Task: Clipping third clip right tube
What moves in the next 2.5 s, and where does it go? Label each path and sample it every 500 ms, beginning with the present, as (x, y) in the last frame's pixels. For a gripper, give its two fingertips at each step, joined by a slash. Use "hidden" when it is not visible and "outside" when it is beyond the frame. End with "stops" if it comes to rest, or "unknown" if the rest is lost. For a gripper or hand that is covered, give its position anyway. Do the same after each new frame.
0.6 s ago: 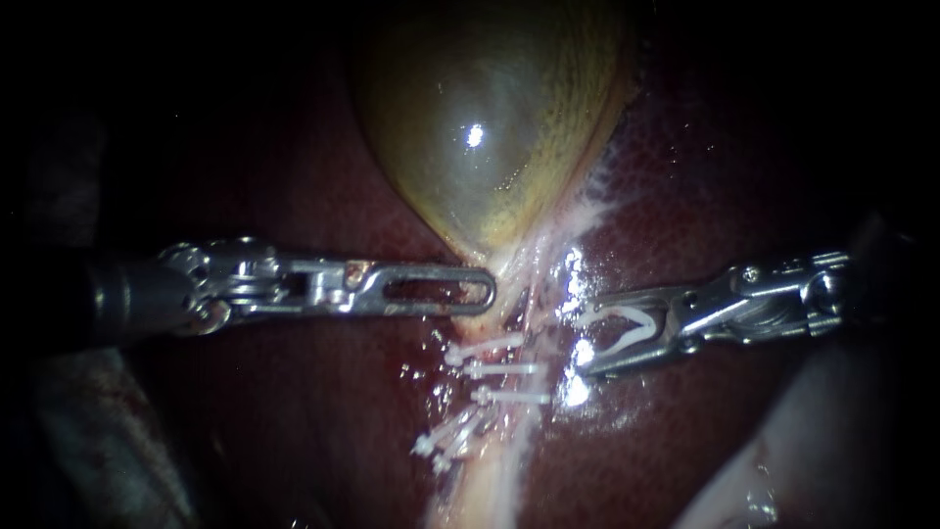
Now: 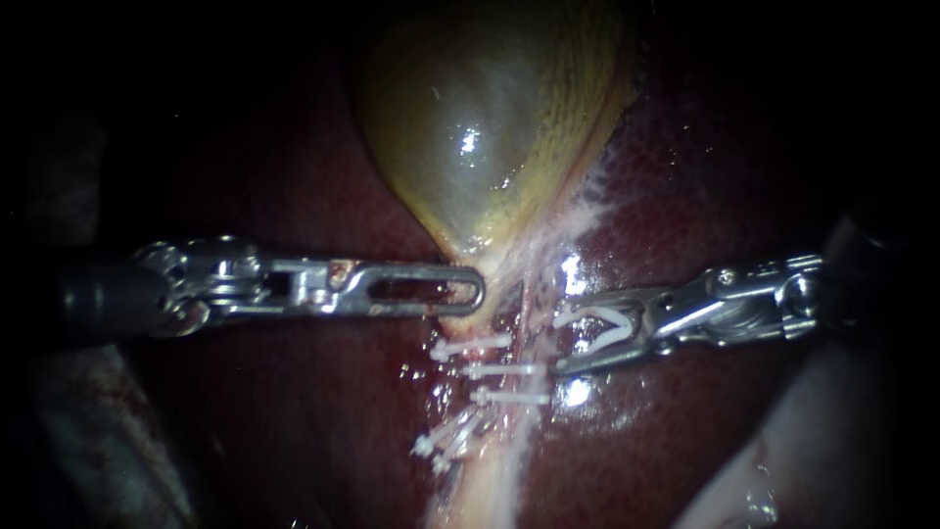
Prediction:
white surgical clip: (593, 332) (567, 328) (548, 323) (532, 320) (517, 316) (501, 313)
white surgical clip: (470, 347) (442, 347) stops
left gripper: (483, 287)/(479, 295) (455, 288)/(451, 297) stops
right gripper: (562, 306)/(555, 369) (536, 298)/(526, 363) (520, 294)/(510, 359) (503, 296)/(497, 351) (487, 298)/(484, 344) (470, 300)/(472, 336)

